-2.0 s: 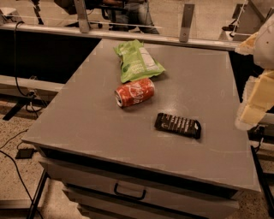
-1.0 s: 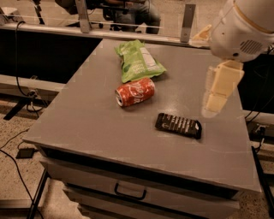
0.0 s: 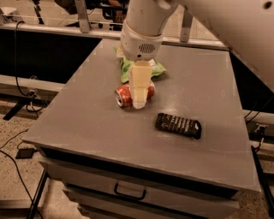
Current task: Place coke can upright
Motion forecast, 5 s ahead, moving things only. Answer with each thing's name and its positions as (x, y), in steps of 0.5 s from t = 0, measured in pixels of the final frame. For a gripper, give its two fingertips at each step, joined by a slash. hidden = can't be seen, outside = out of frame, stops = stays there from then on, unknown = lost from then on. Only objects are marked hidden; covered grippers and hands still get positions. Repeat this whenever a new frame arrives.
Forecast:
red coke can: (134, 92) (134, 92) (134, 92) (134, 92) (137, 93) (138, 91) (135, 86) (140, 93) (159, 92) (179, 90) (193, 89)
robot gripper: (139, 106)/(117, 55) (131, 111)/(117, 65) (132, 117)/(116, 70) (131, 120)/(113, 79) (127, 117)/(114, 91) (126, 107)/(116, 93) (124, 86)/(119, 83) (121, 82)/(116, 79) (120, 83)/(115, 80) (138, 83)/(128, 70) (159, 91)/(132, 47)

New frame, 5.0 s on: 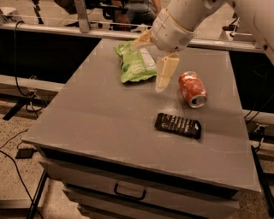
red coke can: (193, 89) (206, 88) (213, 88) (208, 88) (206, 88) (206, 88) (206, 88) (210, 88) stops
robot gripper: (159, 91)/(132, 47) (186, 77)/(143, 24) (220, 56)/(165, 2) (237, 49)/(176, 4) (245, 52)/(182, 15) (249, 61)/(186, 32) (252, 70)/(191, 49) (247, 80)/(187, 58) (248, 87)/(186, 69) (248, 92)/(183, 79) (243, 97)/(179, 89)

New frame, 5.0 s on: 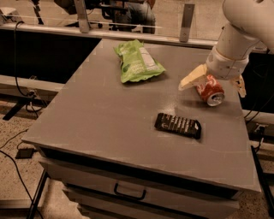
red coke can: (209, 88) (210, 88) (209, 88) (205, 79) (199, 66) (199, 67) (197, 60) (192, 49) (180, 38) (185, 40) (191, 45)
robot gripper: (243, 97)/(179, 89) (238, 95)/(184, 90) (226, 95)/(198, 95) (220, 87)/(193, 86) (213, 74)/(187, 70) (210, 76)/(185, 68) (204, 72)/(183, 55) (199, 62)/(178, 41) (186, 53)/(167, 28) (190, 54)/(173, 28) (192, 59)/(180, 27)

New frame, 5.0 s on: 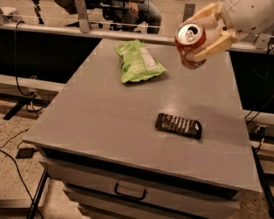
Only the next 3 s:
red coke can: (191, 45) (188, 59) (186, 71) (186, 77) (187, 81) (185, 87) (184, 93)
robot gripper: (192, 59)/(180, 27) (186, 70)/(181, 37) (182, 79)/(182, 50) (181, 83)/(184, 57) (181, 86)/(186, 62) (185, 97)/(184, 64) (190, 108)/(183, 65)

